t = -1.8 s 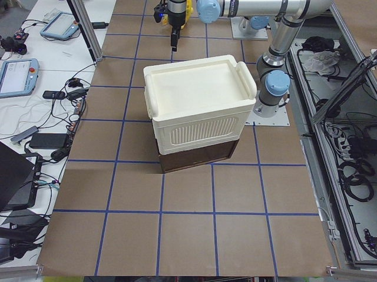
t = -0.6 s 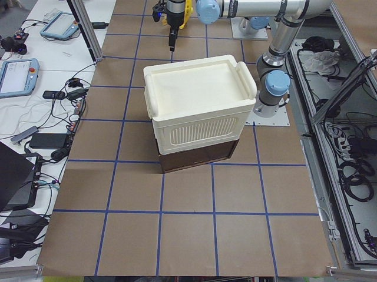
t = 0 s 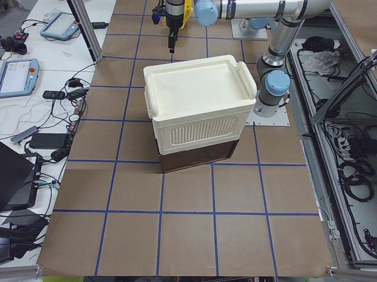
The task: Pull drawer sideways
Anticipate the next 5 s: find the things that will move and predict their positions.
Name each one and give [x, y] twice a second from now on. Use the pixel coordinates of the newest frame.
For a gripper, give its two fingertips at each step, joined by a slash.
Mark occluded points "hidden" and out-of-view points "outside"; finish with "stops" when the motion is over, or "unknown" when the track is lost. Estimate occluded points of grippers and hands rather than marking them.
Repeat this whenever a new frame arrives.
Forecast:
black robot gripper: [171, 53]/[172, 48] [171, 59]/[172, 53] [171, 65]/[171, 59] [170, 71]/[171, 66] [170, 79]/[170, 74] [169, 88]/[170, 83] [169, 96]/[169, 90] [169, 97]/[169, 91] [169, 99]/[170, 93] stops

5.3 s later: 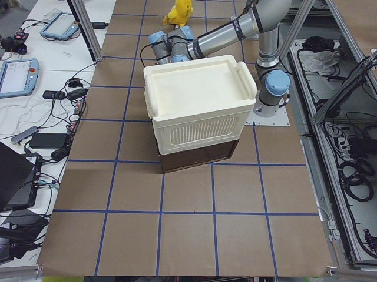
black robot gripper: [171, 102]/[171, 96] [171, 102]/[172, 96] [172, 102]/[172, 97] [172, 101]/[172, 98] [172, 101]/[172, 98] [172, 100]/[172, 97] [173, 99]/[173, 97] [172, 98]/[172, 97] [172, 98]/[172, 96] [172, 95]/[172, 94] [171, 93]/[171, 92]

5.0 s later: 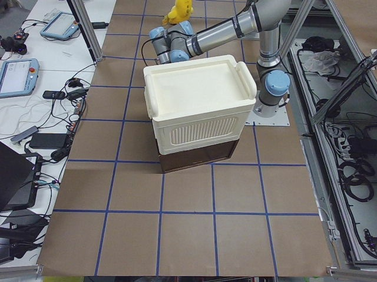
black robot gripper: [171, 93]/[171, 92] [171, 91]/[171, 89] [171, 89]/[171, 87] [171, 86]/[171, 85] [170, 84]/[170, 82] [170, 82]/[170, 80] [171, 80]/[171, 78] [171, 78]/[171, 76] [172, 76]/[172, 73] [172, 75]/[172, 70] [171, 68]/[171, 62]

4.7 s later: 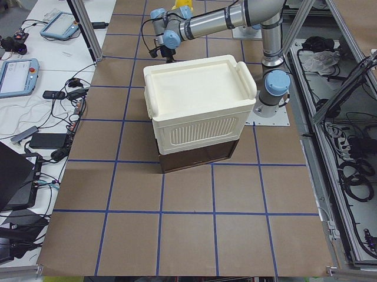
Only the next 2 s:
black robot gripper: [172, 74]/[173, 69] [170, 63]/[170, 58] [168, 52]/[168, 47] [167, 47]/[167, 41] [167, 47]/[168, 42]

